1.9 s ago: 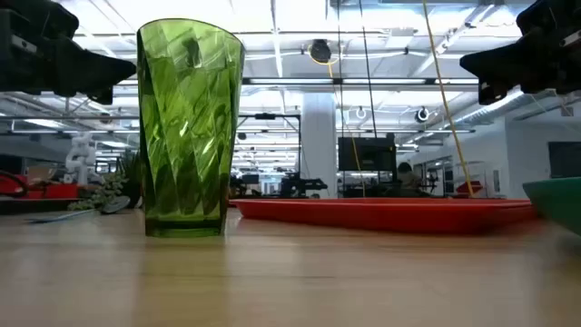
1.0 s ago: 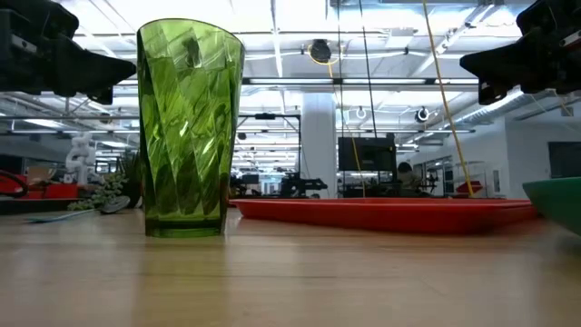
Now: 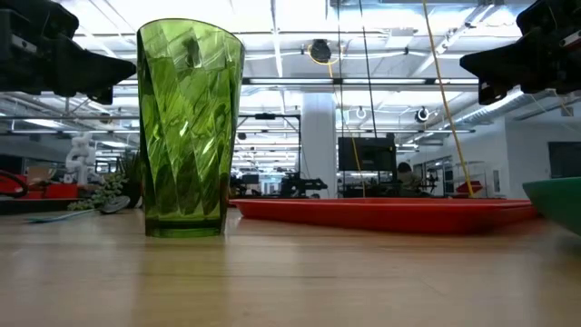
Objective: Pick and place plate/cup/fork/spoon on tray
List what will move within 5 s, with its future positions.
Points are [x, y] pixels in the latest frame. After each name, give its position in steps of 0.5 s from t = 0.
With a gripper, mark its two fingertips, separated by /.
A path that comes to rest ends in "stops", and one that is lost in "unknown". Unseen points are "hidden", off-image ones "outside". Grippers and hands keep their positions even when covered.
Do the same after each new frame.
robot's left gripper: [134, 70]/[132, 68] [134, 70]/[132, 68] [135, 70]/[132, 68] [135, 60]/[133, 58] outside outside outside outside outside stops
robot's right gripper: [467, 70]/[467, 70] [467, 70]/[467, 70] [467, 70]/[467, 70] [467, 69]/[467, 69] [466, 68]/[466, 68] [466, 61]/[466, 61] [466, 57]/[466, 57] [479, 11]/[479, 11] outside outside outside

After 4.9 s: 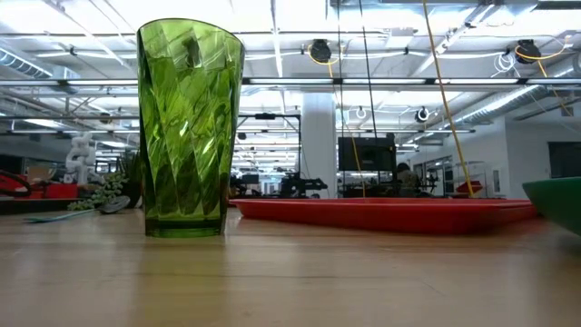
green faceted cup: [189, 127] [189, 127] [189, 127] [189, 127] [189, 127] [189, 127] [189, 127] [189, 127] [211, 95] [240, 55] [297, 4]
robot's left gripper: outside outside outside outside outside outside outside [176, 53]/[138, 41] [161, 51]/[156, 50] outside outside

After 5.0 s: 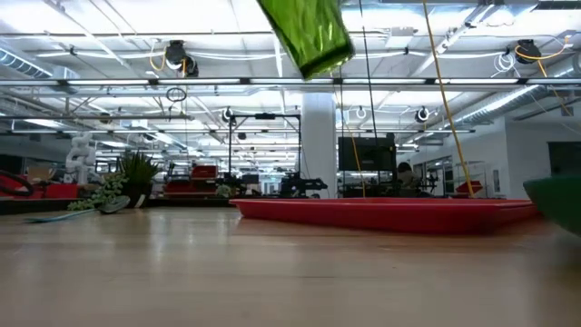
green faceted cup: [297, 4] [290, 31] [282, 83] [276, 130] [271, 144] [270, 153] stops
robot's left gripper: outside outside [263, 38]/[263, 38] [267, 89]/[266, 89] [261, 105]/[260, 105] [266, 108]/[265, 108] [267, 117]/[264, 116] [276, 105]/[271, 104] [267, 49]/[263, 44] outside outside

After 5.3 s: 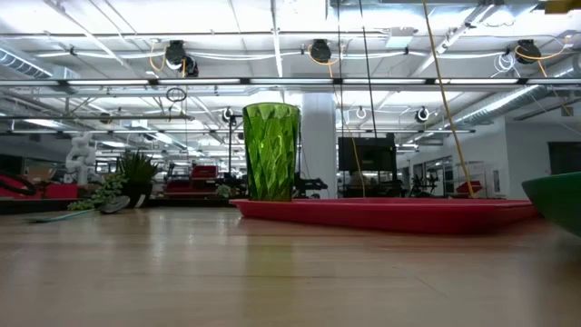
dark green plate: [579, 203] [579, 202] [579, 89] [552, 68] [517, 73] [481, 78] [454, 102] [430, 130] [406, 159] [396, 174] [393, 182]
robot's left gripper: outside outside [211, 17]/[196, 7] [199, 19]/[179, 11] [190, 33]/[171, 30] [181, 35]/[164, 27] [177, 53]/[161, 45] [178, 44]/[161, 33] [182, 12]/outside [184, 4]/outside [184, 4]/outside
robot's right gripper: outside outside outside outside outside [489, 63]/[489, 63] [449, 70]/[449, 70] [433, 110]/[433, 110] [422, 138]/[422, 138] [414, 155]/[414, 155] [412, 164]/[412, 164]

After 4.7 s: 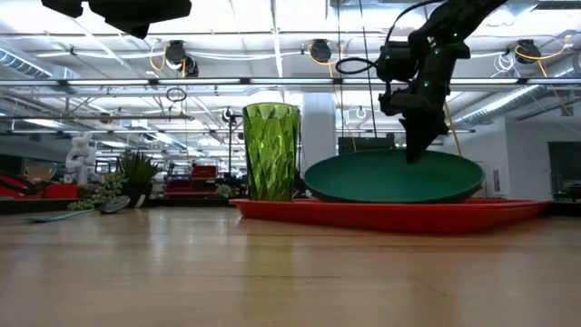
dark green plate: [394, 179] [393, 184] [392, 189] [391, 192] [389, 194] stops
robot's left gripper: [184, 4]/outside [184, 4]/outside [184, 4]/outside [187, 7]/outside [188, 7]/outside [183, 15]/outside [76, 8]/outside outside outside outside outside
robot's right gripper: [413, 160]/[413, 160] [412, 169]/[412, 169] [409, 173]/[409, 173] [412, 182]/[412, 182] [408, 181]/[410, 182] [398, 116]/[400, 121] [416, 83]/[415, 91] [425, 23]/[419, 34] [433, 14]/[424, 26] stops

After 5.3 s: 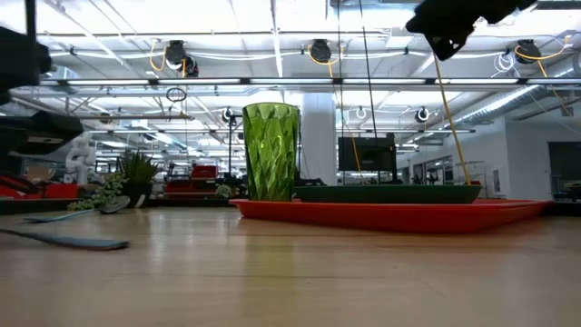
purple metallic fork: [32, 236] [91, 218] [93, 219] [93, 218] [93, 218] [97, 215] [100, 212] [103, 213] [113, 211] [145, 186] [178, 161]
robot's left gripper: outside [48, 223]/[43, 224] [50, 224]/[45, 225] [49, 224]/[45, 224] [50, 223]/[45, 224] [58, 219]/[53, 219] [63, 217]/[59, 217] [67, 215]/[63, 216] [85, 212]/[81, 212] [88, 209]/[84, 210] [128, 154]/[99, 150]
robot's right gripper: [418, 6]/[411, 18] [352, 14]/[351, 24] [258, 42]/[263, 51] [185, 118]/[194, 123] [153, 158]/[174, 166] [127, 149]/[154, 160] [130, 157]/[156, 166] [132, 182]/[159, 192] [124, 186]/[150, 194] [134, 191]/[137, 192] [145, 175]/[145, 175]

